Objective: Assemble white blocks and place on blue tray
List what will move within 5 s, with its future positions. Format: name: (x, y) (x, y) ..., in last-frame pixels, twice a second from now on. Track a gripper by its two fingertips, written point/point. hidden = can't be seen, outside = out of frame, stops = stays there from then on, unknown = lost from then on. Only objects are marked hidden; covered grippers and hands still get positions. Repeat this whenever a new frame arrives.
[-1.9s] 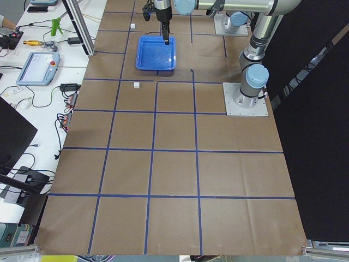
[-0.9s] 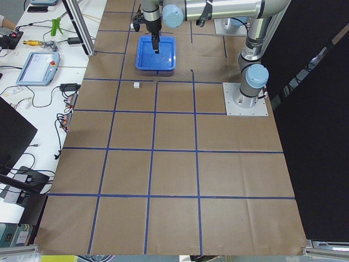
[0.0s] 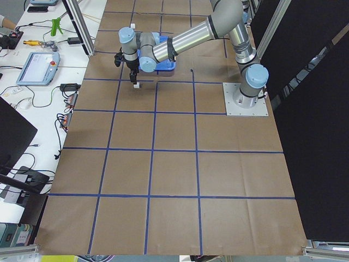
white block: (136, 85) (136, 85) (136, 85) (142, 72) (149, 61) (153, 58) (158, 55) stops
robot's left gripper: (136, 84)/(138, 73) (138, 89)/(140, 79) (138, 87)/(139, 83) (140, 78)/(142, 74) (153, 57)/(157, 55) (157, 55)/(162, 55) (158, 56)/(162, 56) (158, 58)/(162, 58) (155, 55)/(165, 55) (160, 37)/(172, 36) (169, 26)/(184, 23)
robot's right gripper: outside outside outside outside outside (136, 4)/(125, 5) (136, 14)/(125, 15) (137, 20)/(126, 21) (139, 24)/(128, 25) stops

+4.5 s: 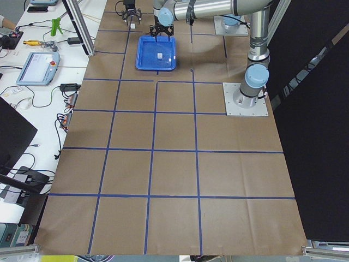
white block: (133, 26) (133, 26) (133, 26) (132, 26) (131, 25) (130, 21) (132, 21) (138, 29) (145, 38) (150, 44) (153, 47)
robot's left gripper: (160, 37)/(172, 36) (169, 26)/(184, 23) (162, 33)/(169, 25) (164, 34)/(165, 23) stops
robot's right gripper: (140, 26)/(129, 27) (138, 27)/(129, 27) (137, 26)/(129, 27) (135, 27)/(130, 27) (135, 27)/(130, 27) (133, 21)/(128, 21) (133, 19)/(128, 19) (138, 26)/(133, 26) (146, 39)/(142, 38) (154, 46)/(150, 46) (157, 50)/(153, 49)

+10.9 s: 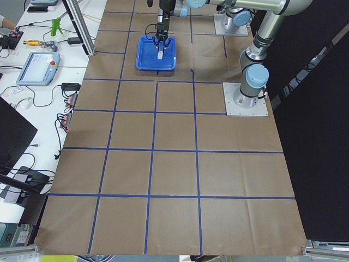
robot's right gripper: (163, 54)/(159, 54) (163, 54)/(159, 54) (163, 54)/(159, 54) (163, 54)/(159, 54) (164, 54)/(158, 54) (166, 53)/(155, 51) (162, 48)/(150, 46) (159, 34)/(147, 33) (158, 15)/(148, 12) (158, 4)/outside outside

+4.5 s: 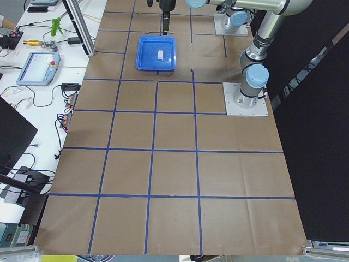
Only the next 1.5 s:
robot's right gripper: (158, 4)/outside outside outside outside

